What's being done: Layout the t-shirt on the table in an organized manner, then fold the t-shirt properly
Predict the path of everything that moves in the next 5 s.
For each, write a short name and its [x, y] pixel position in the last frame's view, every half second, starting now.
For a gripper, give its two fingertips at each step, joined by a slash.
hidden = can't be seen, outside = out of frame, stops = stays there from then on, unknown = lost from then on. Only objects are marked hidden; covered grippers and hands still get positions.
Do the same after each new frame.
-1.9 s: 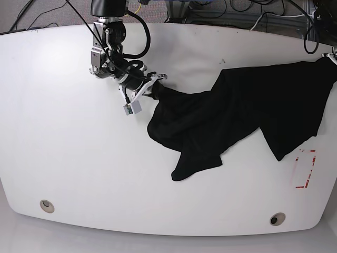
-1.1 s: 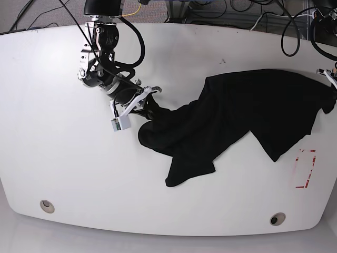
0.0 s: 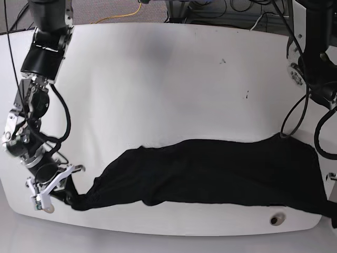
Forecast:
black t-shirt: [216, 175] [182, 217] [182, 230] [174, 185] [185, 146] [194, 128] [193, 123] stops
robot's left gripper: outside outside outside [319, 202]/[318, 202] [312, 140]/[312, 140] [316, 102]/[315, 102] [322, 90]/[321, 90] [310, 120]/[309, 120] [312, 121]/[311, 120] [311, 118]/[311, 118] [311, 118]/[310, 118]
robot's right gripper: [76, 204]/[75, 204] outside outside [42, 192]/[40, 192] [68, 128]/[67, 128] [80, 92]/[78, 93] [75, 98]/[74, 98] [87, 124]/[86, 124] [89, 121]/[71, 119] [92, 97]/[73, 94] [120, 80]/[104, 78]

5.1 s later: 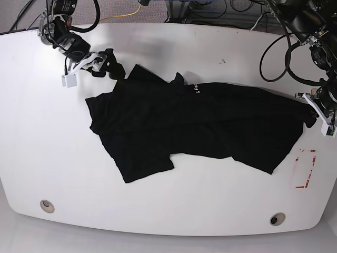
black t-shirt: [192, 122] [192, 122] [192, 122] [192, 121] [192, 122] [192, 123] [182, 138] [171, 181] [164, 211] [167, 217] [163, 187]
robot's left gripper: [311, 118]/[310, 118] [311, 117]/[310, 117] [310, 115]/[310, 115] [310, 115]/[310, 115] [310, 115]/[310, 115] [314, 134]/[314, 134] [315, 184]/[314, 184] [310, 240]/[309, 239] outside outside [286, 219]/[285, 219]
robot's right gripper: [121, 82]/[105, 79] [127, 93]/[113, 88] [136, 92]/[126, 89] [131, 91]/[131, 91] [133, 88]/[133, 88] [112, 101]/[111, 101] [76, 150]/[76, 150] [53, 204]/[53, 204] outside outside [31, 201]/[30, 201]

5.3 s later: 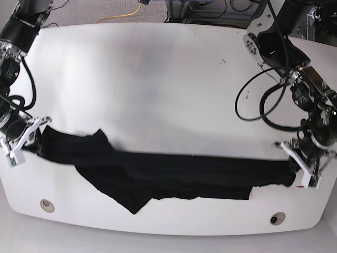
black t-shirt: [161, 171] [177, 141] [182, 124] [187, 113] [189, 113] [189, 119] [189, 124] [188, 125] [188, 125] [188, 124] [190, 124]
robot's left gripper: [290, 175]/[289, 174] [301, 108]/[300, 108] [305, 82]/[304, 82] [312, 78]/[311, 78] [314, 79]/[313, 79] [315, 93]/[314, 93] [311, 107]/[310, 107] [305, 120]/[304, 120] [301, 123]/[300, 123] [305, 118]/[304, 118] [308, 113]/[308, 113]
robot's right gripper: [46, 157]/[45, 158] [70, 108]/[70, 108] [80, 84]/[80, 84] [86, 65]/[85, 65] [88, 64]/[88, 64] [86, 83]/[85, 84] [85, 90]/[85, 90] [86, 89]/[85, 89] [84, 87]/[83, 87] [85, 86]/[84, 86] [95, 83]/[94, 83]

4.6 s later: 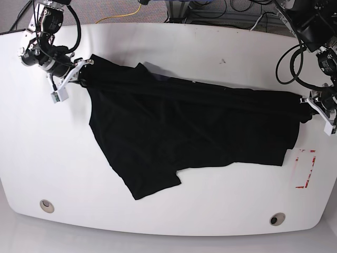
robot's left gripper: [309, 115]/[308, 115] [309, 113]/[308, 113] [313, 115]/[303, 116] [326, 125]/[310, 127] [336, 141]/[319, 142] outside/[319, 136] [336, 135]/[318, 132] [336, 130]/[316, 128] [336, 131]/[317, 128] [335, 131]/[316, 128] [331, 130]/[312, 127]
robot's right gripper: [91, 85]/[91, 85] [95, 84]/[95, 84] [97, 83]/[89, 84] [99, 84]/[79, 89] [111, 67]/[92, 73] [113, 54]/[95, 57] [118, 55]/[103, 57] [115, 55]/[107, 56] [113, 54]/[112, 55] [108, 84]/[107, 84] [110, 107]/[109, 107]

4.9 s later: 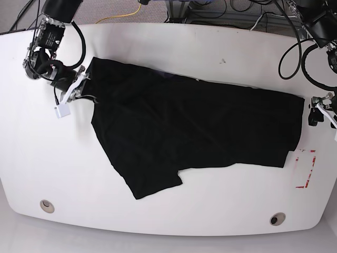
robot's left gripper: [331, 130]/[312, 127] [330, 130]/[311, 127] [331, 129]/[312, 127] [334, 137]/[314, 134] [334, 137]/[314, 133] [334, 136]/[314, 133] [331, 134]/[313, 133] [321, 123]/[304, 123] [303, 116]/[286, 113] [297, 114]/[280, 111] [288, 112]/[282, 111]
robot's right gripper: [107, 104]/[106, 104] [115, 116]/[103, 118] [99, 95]/[78, 103] [99, 74]/[77, 82] [104, 78]/[83, 83] [104, 79]/[93, 81] [101, 76]/[99, 76] [101, 76]/[99, 76] [101, 76]/[99, 76] [101, 76]/[99, 77] [99, 78]/[97, 78]

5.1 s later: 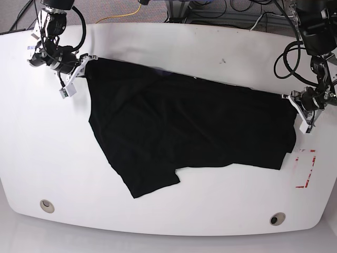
black t-shirt: [186, 123] [184, 111] [179, 100] [173, 90] [170, 85] [171, 85] [164, 86] stops
robot's left gripper: [285, 111]/[283, 110] [289, 94]/[287, 94] [288, 61]/[286, 61] [287, 58]/[286, 58] [295, 60]/[281, 55] [307, 69]/[292, 62] [318, 75]/[302, 69] [333, 90]/[317, 85] [325, 120]/[308, 116] [320, 123]/[303, 118] [320, 123]/[303, 118]
robot's right gripper: [97, 78]/[95, 78] [83, 73]/[81, 74] [75, 59]/[73, 60] [74, 56]/[73, 57] [66, 52]/[64, 53] [67, 53]/[52, 56] [58, 61]/[42, 65] [59, 68]/[42, 73] [87, 113]/[71, 119] [101, 144]/[86, 148] [112, 141]/[98, 143]

